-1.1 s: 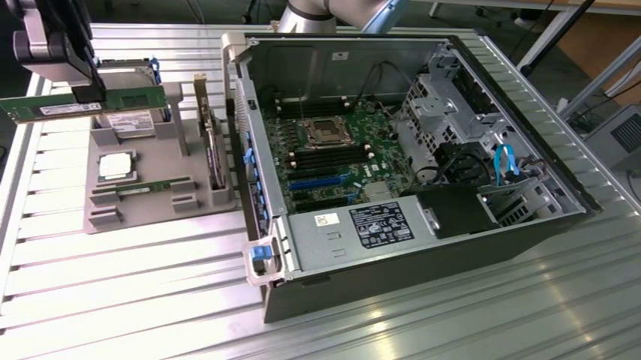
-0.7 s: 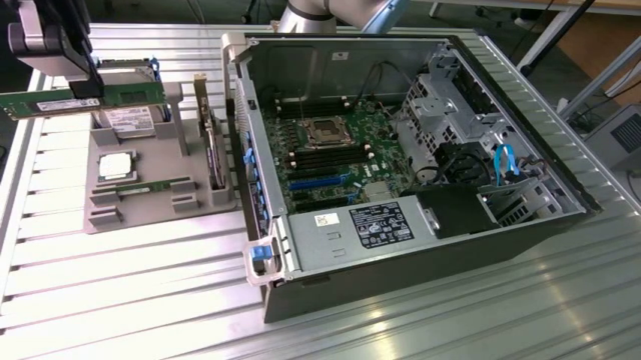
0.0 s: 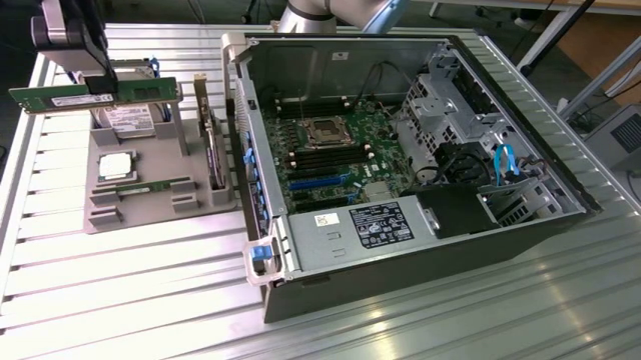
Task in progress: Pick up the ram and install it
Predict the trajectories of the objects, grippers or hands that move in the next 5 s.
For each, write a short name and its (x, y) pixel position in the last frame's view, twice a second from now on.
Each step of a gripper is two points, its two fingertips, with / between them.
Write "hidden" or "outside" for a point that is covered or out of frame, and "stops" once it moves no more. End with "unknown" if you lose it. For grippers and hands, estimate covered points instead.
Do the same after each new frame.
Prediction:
green RAM stick: (96, 95) (109, 94) (124, 94) (136, 93) (145, 93) (152, 93) (158, 93) (165, 93) (171, 92) (176, 92) (180, 92)
black robot gripper: (103, 93)/(105, 89) (117, 92)/(119, 88) (132, 91)/(133, 87) (144, 91)/(145, 87) (153, 91)/(155, 87) (160, 91)/(161, 87) (167, 91)/(168, 87) (174, 91)/(175, 87) (180, 90)/(181, 86) (185, 90)/(186, 86) (189, 90)/(190, 86)

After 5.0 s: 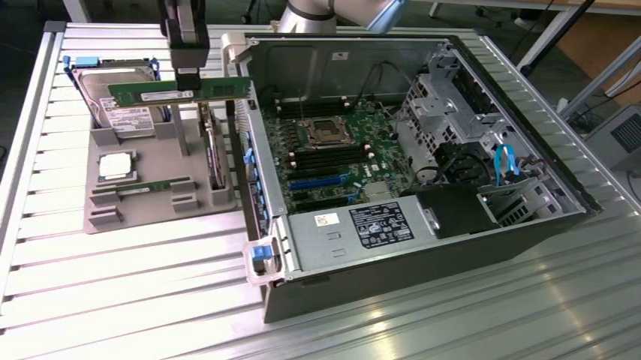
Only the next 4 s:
green RAM stick: (180, 92) (186, 92) (192, 91) (197, 91) (202, 91) (206, 91) (210, 91) (214, 91) (219, 90)
black robot gripper: (189, 90)/(190, 86) (195, 90)/(196, 86) (201, 89)/(202, 85) (206, 89)/(207, 85) (211, 89)/(212, 85) (215, 89)/(216, 85) (219, 89)/(220, 85) (224, 89)/(225, 85) (229, 88)/(230, 84)

